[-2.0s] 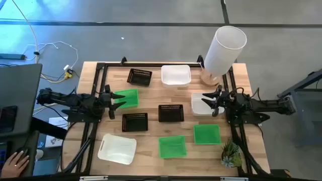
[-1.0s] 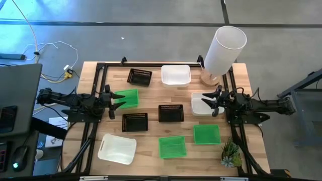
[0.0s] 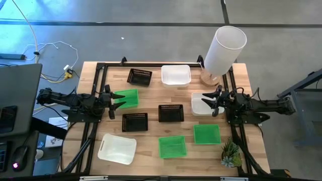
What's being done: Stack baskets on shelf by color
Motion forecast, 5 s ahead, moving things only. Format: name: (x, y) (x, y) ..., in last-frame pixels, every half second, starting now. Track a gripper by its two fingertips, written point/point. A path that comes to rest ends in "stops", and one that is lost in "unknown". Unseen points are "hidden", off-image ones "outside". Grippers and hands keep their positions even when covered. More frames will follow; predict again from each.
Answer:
robot's right gripper: (201, 98)/(202, 95) (201, 98)/(202, 95) (201, 98)/(202, 95) (201, 98)/(202, 94) (201, 98)/(202, 95) (202, 98)/(202, 94) (203, 95)/(204, 91) (205, 92)/(207, 86) (200, 100)/(201, 94) (199, 111)/(201, 105) (204, 115)/(205, 109)

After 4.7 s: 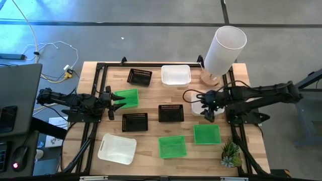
white plastic basket: (207, 104) (207, 104) (207, 104) (210, 104) (207, 102) (197, 96) (189, 84) (184, 67) (183, 52) (182, 51) (174, 61)
robot's right gripper: (201, 113)/(202, 108) (204, 115)/(205, 110) (204, 117)/(205, 112) (204, 115)/(204, 115) (199, 113)/(199, 113) (191, 107)/(191, 107) (184, 97)/(184, 97) (175, 77)/(175, 77) (176, 60)/(176, 60) (176, 61)/(176, 61) (172, 75)/(172, 75)

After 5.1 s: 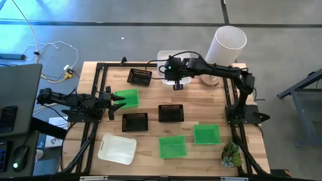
white plastic basket: (174, 63) (178, 66) (177, 68) (177, 70) (177, 71) (177, 72) (177, 73) (176, 74) stops
robot's left gripper: (126, 99)/(126, 103) (126, 99)/(126, 104) (126, 99)/(126, 104) (125, 99)/(126, 104) (125, 99)/(126, 104) (125, 100)/(126, 104) (125, 100)/(126, 104) (126, 101)/(126, 105) (125, 100)/(126, 104) (128, 100)/(128, 105) (132, 108)/(132, 113)
robot's right gripper: (172, 76)/(172, 76) (175, 78)/(175, 78) (175, 81)/(175, 81) (175, 82)/(175, 82) (174, 82)/(174, 82) (174, 84)/(174, 84) (174, 84)/(174, 84) (175, 84)/(175, 82) (172, 81)/(172, 77) (169, 85)/(169, 81) (169, 83)/(170, 79)

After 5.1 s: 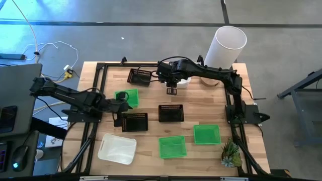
black plastic basket: (135, 122) (135, 122) (135, 122) (136, 120) (138, 117) (139, 115) (140, 96) (135, 80) (134, 75) (134, 72) (135, 72)
robot's left gripper: (132, 109)/(132, 114) (133, 112)/(133, 117) (132, 113)/(132, 118) (132, 116)/(132, 116) (136, 115)/(136, 115) (137, 105)/(137, 105) (136, 88)/(136, 88) (131, 71)/(131, 71) (129, 68)/(129, 68) (129, 65)/(129, 65) (130, 64)/(130, 64)
robot's right gripper: (169, 83)/(170, 79) (169, 83)/(170, 80) (169, 83)/(170, 80) (169, 85)/(169, 81) (171, 88)/(171, 84) (173, 89)/(174, 84) (177, 90)/(177, 86) (179, 89)/(179, 85) (184, 89)/(185, 84) (186, 85)/(187, 81) (190, 89)/(192, 85)

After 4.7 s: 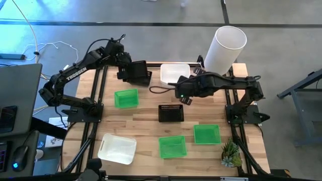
black plastic basket: (134, 71) (135, 72) (136, 73) (137, 74) stops
robot's left gripper: (129, 64)/(129, 64) (131, 64)/(131, 64) (136, 65)/(136, 65) (135, 67)/(135, 67) (136, 69)/(136, 69) (137, 69)/(137, 69) (137, 68)/(137, 70) (137, 64)/(137, 66) (141, 65)/(141, 67) (141, 66)/(142, 68) (141, 77)/(141, 79)
robot's right gripper: (187, 86)/(189, 82) (191, 90)/(193, 87) (190, 95)/(192, 91) (189, 96)/(190, 93) (189, 96)/(190, 93) (189, 97)/(190, 93) (189, 97)/(190, 93) (188, 97)/(190, 93) (188, 99)/(189, 95) (187, 112)/(188, 108) (192, 122)/(193, 118)

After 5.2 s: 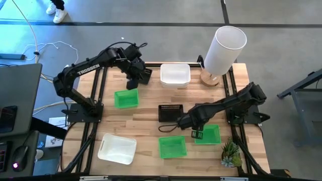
green plastic basket: (207, 134) (207, 134) (207, 134) (206, 133) (203, 131) (197, 127) (186, 129) (176, 134) (174, 139) (174, 145) (175, 145)
robot's left gripper: (142, 80)/(142, 82) (143, 83)/(143, 85) (144, 85)/(144, 87) (143, 95)/(142, 97) (140, 94)/(140, 96) (132, 98)/(132, 99) stops
robot's right gripper: (197, 125)/(198, 121) (204, 128)/(204, 124) (206, 126)/(207, 122) (208, 126)/(208, 125) (206, 122)/(206, 122) (202, 117)/(202, 117) (189, 117)/(189, 117) (177, 125)/(177, 125) (175, 132)/(175, 132) (174, 137)/(174, 137) (176, 137)/(176, 137)

